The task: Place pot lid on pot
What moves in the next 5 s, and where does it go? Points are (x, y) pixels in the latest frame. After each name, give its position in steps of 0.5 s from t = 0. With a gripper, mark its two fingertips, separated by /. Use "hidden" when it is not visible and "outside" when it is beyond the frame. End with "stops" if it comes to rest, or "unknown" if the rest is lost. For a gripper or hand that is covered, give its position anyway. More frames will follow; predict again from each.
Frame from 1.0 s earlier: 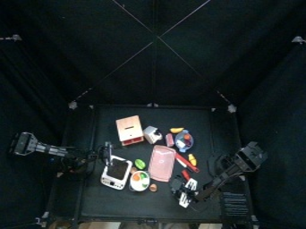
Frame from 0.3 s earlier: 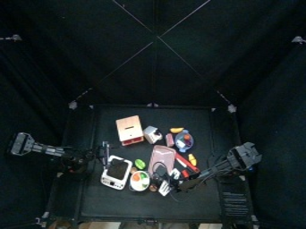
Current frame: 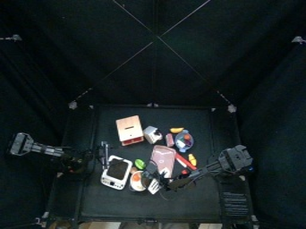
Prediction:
dark translucent pot lid: (150, 179) (141, 180) (139, 181) stops
right gripper: (149, 181)/(151, 177) (141, 182)/(142, 178) (138, 183)/(140, 179) stops

